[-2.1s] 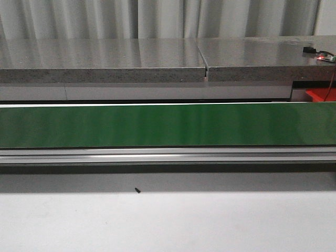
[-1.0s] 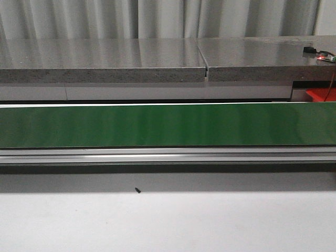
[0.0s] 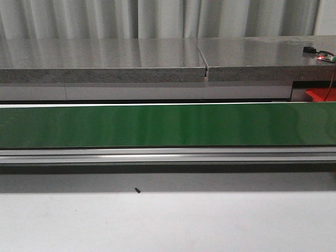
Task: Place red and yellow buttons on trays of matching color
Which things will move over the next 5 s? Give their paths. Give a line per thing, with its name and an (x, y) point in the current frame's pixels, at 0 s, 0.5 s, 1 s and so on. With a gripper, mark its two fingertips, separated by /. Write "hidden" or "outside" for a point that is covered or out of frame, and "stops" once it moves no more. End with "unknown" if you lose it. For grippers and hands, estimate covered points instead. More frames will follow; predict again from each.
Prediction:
red mushroom push button with yellow tab: hidden hidden hidden hidden hidden hidden hidden (1, 106) (12, 104) (27, 104) (41, 104)

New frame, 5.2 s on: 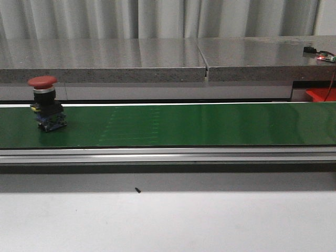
red mushroom push button with yellow tab: (47, 103) (62, 103) (76, 103) (91, 103) (108, 103) (122, 103) (138, 103) (155, 103) (170, 102) (186, 102) (201, 102)
red mushroom push button with black and blue base: hidden hidden hidden hidden hidden hidden hidden hidden hidden (7, 106) (19, 105)

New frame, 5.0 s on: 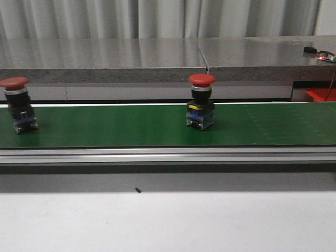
red mushroom push button with yellow tab: (201, 102) (216, 102) (234, 102) (252, 102) (270, 90) (285, 74) hidden hidden hidden hidden hidden
red mushroom push button with black and blue base: (19, 105) (34, 105) (51, 105) (69, 105) (86, 104) (103, 104) (117, 104) (133, 104) (149, 104) (166, 103) (183, 103)
robot's right gripper: outside outside (282, 34)/(318, 40) (256, 68)/(289, 68) (257, 87)/(277, 87) (289, 42)/(306, 43) outside outside outside outside outside

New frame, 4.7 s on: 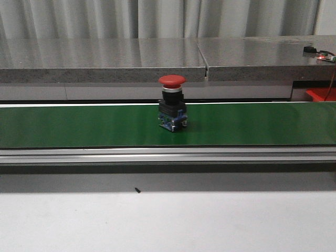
red mushroom push button with black and blue base: (173, 103) (190, 103) (207, 103) (225, 103) (243, 102) (258, 103) (285, 74) hidden hidden hidden hidden
robot's right gripper: outside outside (333, 8)/outside (295, 56)/(316, 58) (253, 76)/(274, 74) (248, 85)/(268, 82) (258, 76)/(271, 74) outside outside outside outside

